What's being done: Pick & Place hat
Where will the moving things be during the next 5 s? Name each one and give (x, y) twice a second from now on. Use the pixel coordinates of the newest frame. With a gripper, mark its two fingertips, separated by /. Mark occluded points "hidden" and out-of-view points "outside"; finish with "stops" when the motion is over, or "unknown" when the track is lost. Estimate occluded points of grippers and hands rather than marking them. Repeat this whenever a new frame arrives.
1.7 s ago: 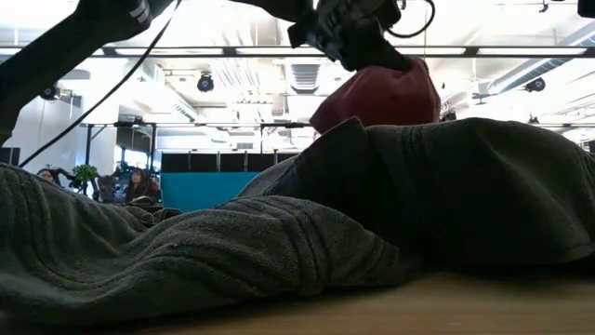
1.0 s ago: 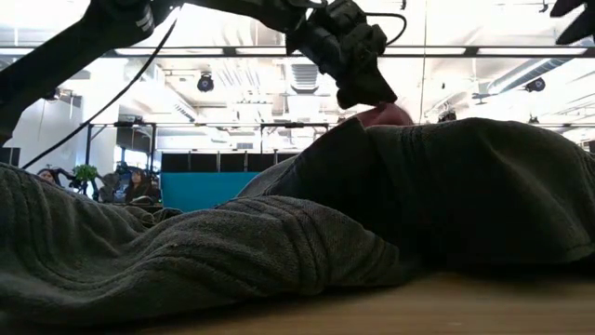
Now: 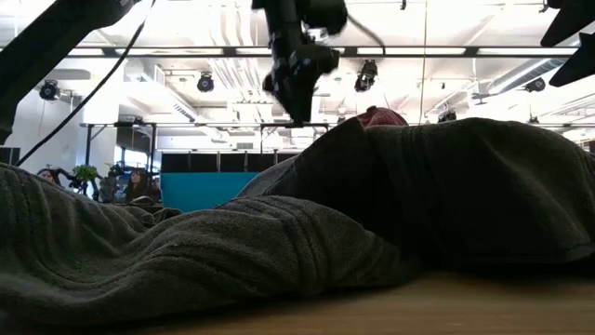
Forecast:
dark gray cap: (428, 195) (428, 195) (428, 195) (428, 195) (428, 195) (428, 195) (428, 195) (428, 195) (428, 195) (428, 195) (442, 205)
robot's left gripper: (299, 126)/(306, 122) (351, 162)/(357, 161) (332, 175)/(337, 180) (354, 120)/(364, 118) (334, 16)/outside outside outside outside (266, 28)/outside (346, 51)/outside (349, 143)/(361, 93)
robot's right gripper: (549, 46)/(556, 82) (549, 52)/(557, 87) (551, 56)/(560, 90) (572, 40)/(581, 82) outside/(583, 32) outside outside outside outside outside outside

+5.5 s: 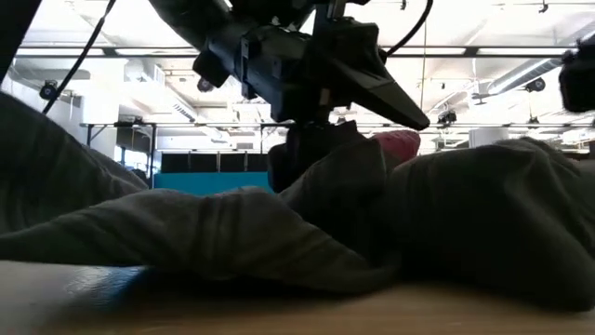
dark gray cap: (470, 216) (466, 171) (462, 125) (446, 96) (423, 77) (398, 47) (378, 16) (398, 33) (470, 102) (521, 172) (507, 179)
dark gray cap: (172, 209) (157, 215) (141, 221) (135, 223) (135, 223) (135, 223) (135, 223) (134, 223) stops
robot's left gripper: (401, 172)/(420, 127) (410, 176)/(429, 137) (426, 25)/outside outside outside (503, 123)/(543, 82) outside outside outside (334, 103)/(352, 69) (346, 186)/(370, 160)
robot's right gripper: outside (589, 122)/(586, 142) outside outside outside outside outside outside outside outside outside

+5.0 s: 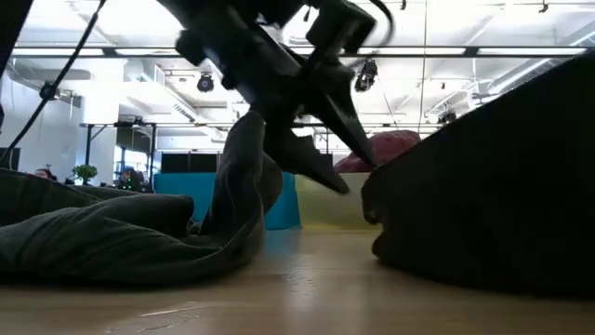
dark gray cap: (507, 179) (512, 173) (517, 166) (510, 146) (484, 105) (459, 85) (499, 157) (507, 175) (511, 188) (515, 200) (493, 189)
dark gray cap: (130, 221) (153, 218) (177, 214) (191, 211) (193, 206) (193, 205) (190, 205) (194, 205) (218, 205) (242, 205) (199, 205)
robot's left gripper: (346, 186)/(370, 160) (379, 196)/(407, 167) (507, 117)/(539, 63) (573, 181)/outside (563, 122)/outside (506, 35)/outside outside (371, 17)/outside (496, 242)/(557, 183) (454, 284)/(503, 264) (339, 254)/(382, 241)

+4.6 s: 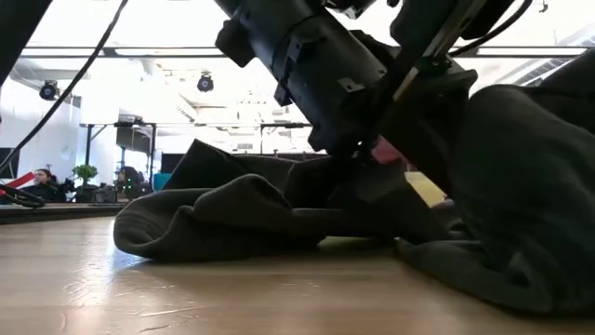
dark gray cap: (516, 203) (488, 186) (465, 172) (466, 176) (473, 196) (488, 218) (490, 212) (489, 211) (481, 215) (475, 214) (470, 213)
dark gray cap: (246, 205) (187, 205) (139, 205) (139, 205) (139, 205) (139, 205) (139, 205) (138, 205) (134, 206) (119, 206) (101, 205)
robot's left gripper: (435, 297)/(482, 281) (359, 195)/(403, 171) (358, 76)/(380, 46) (419, 80)/(435, 34) (524, 159)/(564, 124) (551, 205)/outside (512, 76)/(546, 51) (401, 121)/(411, 111) (382, 232)/(390, 235) (402, 145)/(415, 120) (376, 114)/(382, 89)
robot's right gripper: outside outside outside outside/(545, 16) outside outside outside outside/(543, 92) outside/(568, 183) outside outside/(529, 122)

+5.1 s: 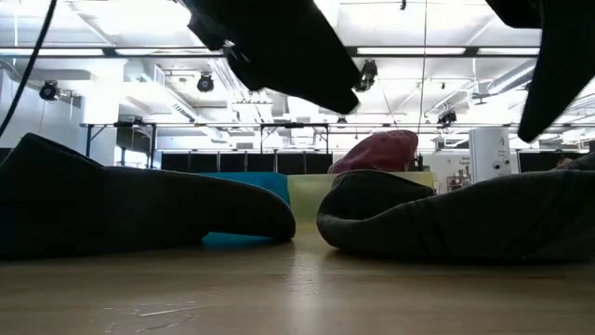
dark gray cap: (470, 212) (470, 213) (477, 219) (468, 199) (365, 99) (277, 26) (253, 70) (237, 116) (242, 157) (258, 171) (256, 172)
robot's left gripper: (351, 107)/(353, 87) (291, 84)/(285, 67) outside outside outside outside outside outside outside outside (168, 41)/(177, 31)
robot's right gripper: outside/(531, 134) (568, 228)/(496, 194) outside/(547, 245) (571, 185)/(570, 185) outside outside outside (215, 69)/(215, 69) (239, 127)/(239, 127) (270, 150)/(275, 154) (300, 142)/(307, 147)

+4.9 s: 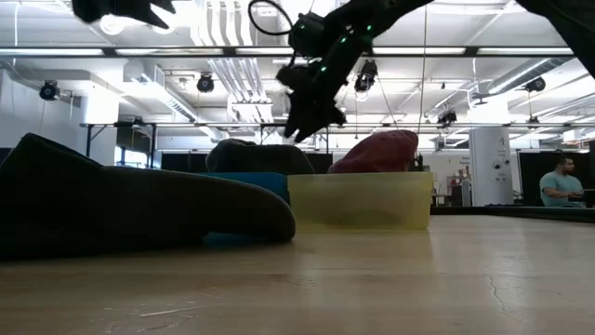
dark gray cap: (258, 171) (251, 177) (251, 182) (251, 183) (251, 183) (251, 183) (251, 183) (251, 183) (251, 183) hidden hidden
dark gray cap: (98, 205) (98, 205) (98, 205) (98, 205) (98, 205) (158, 208) (219, 210) (266, 211) (316, 210) (349, 217) (362, 219)
robot's left gripper: (171, 22)/(179, 10) (178, 122)/(189, 119) (198, 136)/(206, 130) (195, 95)/(195, 75) (106, 118)/(89, 93) (103, 251)/(83, 235) (307, 56)/outside (185, 237)/(160, 227) (295, 235)/(304, 198) (309, 231)/(321, 201) (347, 190)/(367, 139)
robot's right gripper: (285, 138)/(294, 143) (284, 169)/(290, 170) (291, 188)/(295, 187) (306, 152)/(306, 152) (333, 124)/(326, 126) (426, 140)/(409, 144) (517, 101)/(475, 102) (465, 107)/(401, 96) (466, 108)/(394, 86) outside/(493, 3) (545, 143)/(446, 109)

